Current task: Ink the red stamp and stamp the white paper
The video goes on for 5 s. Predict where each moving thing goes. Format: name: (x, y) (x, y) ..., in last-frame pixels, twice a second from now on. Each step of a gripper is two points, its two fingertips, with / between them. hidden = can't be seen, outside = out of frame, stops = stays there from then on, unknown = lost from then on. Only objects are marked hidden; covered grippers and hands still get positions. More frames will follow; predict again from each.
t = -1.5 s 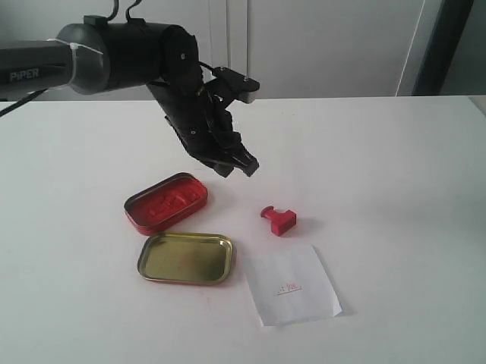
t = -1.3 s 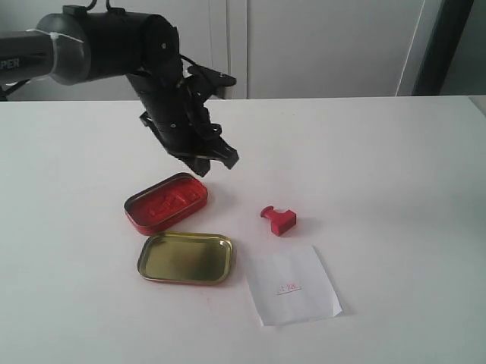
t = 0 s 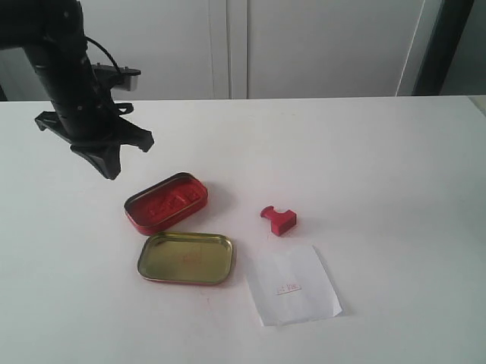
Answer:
black robot gripper: (112, 179)/(147, 149) (84, 179)/(118, 147) (27, 183)/(55, 143) (13, 186)/(33, 149) outside outside outside outside outside outside outside

